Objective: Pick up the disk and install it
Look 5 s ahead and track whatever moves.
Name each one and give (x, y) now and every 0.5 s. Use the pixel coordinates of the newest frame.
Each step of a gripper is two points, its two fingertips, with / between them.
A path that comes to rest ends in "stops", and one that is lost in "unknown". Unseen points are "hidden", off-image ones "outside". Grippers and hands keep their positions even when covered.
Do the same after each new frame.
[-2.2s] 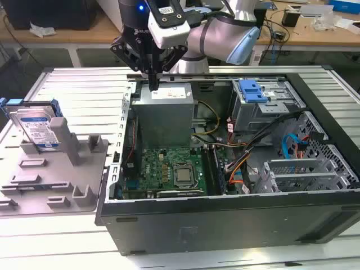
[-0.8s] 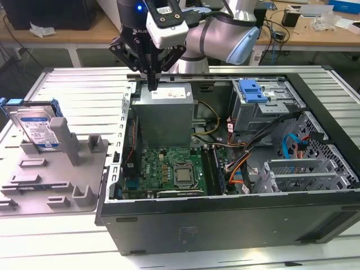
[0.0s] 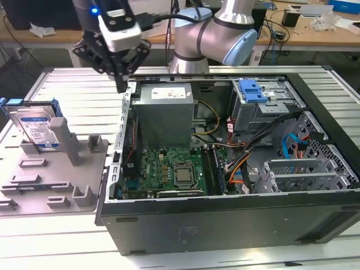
gripper: (128, 92)/(128, 92) (108, 95)/(107, 95) (92, 95)/(92, 95) (76, 96)/(76, 96) (64, 95)/(64, 95) (54, 93)/(54, 93) (44, 91)/(44, 91) (34, 89)/(33, 89) (23, 89)/(22, 89) stops

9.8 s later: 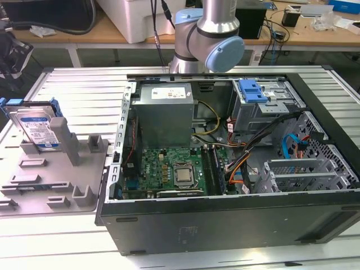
gripper: (19, 91)/(19, 91) (18, 91)/(18, 91) (17, 91)/(17, 91) (17, 91)/(17, 91) (22, 91)/(11, 93) (27, 90)/(5, 95) (27, 90)/(6, 96) (27, 90)/(6, 97) stops

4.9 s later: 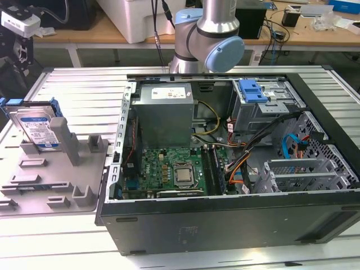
gripper: (26, 90)/(8, 99) (26, 90)/(9, 100) (26, 90)/(10, 100) (25, 90)/(11, 101) (25, 90)/(13, 101) (24, 90)/(14, 101) (23, 90)/(14, 101) (19, 91)/(10, 102) stops

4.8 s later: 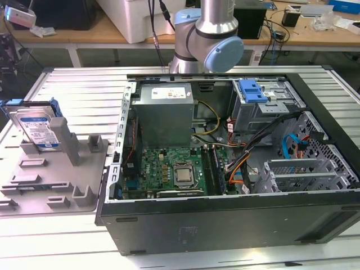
gripper: (17, 92)/(9, 103) (18, 94)/(10, 105) (18, 95)/(11, 107) (19, 96)/(12, 108) (17, 96)/(10, 108) (17, 96)/(10, 108) (17, 98)/(10, 110) (19, 100)/(12, 111) (20, 101)/(13, 113) (21, 103)/(14, 115) (23, 106)/(16, 118)

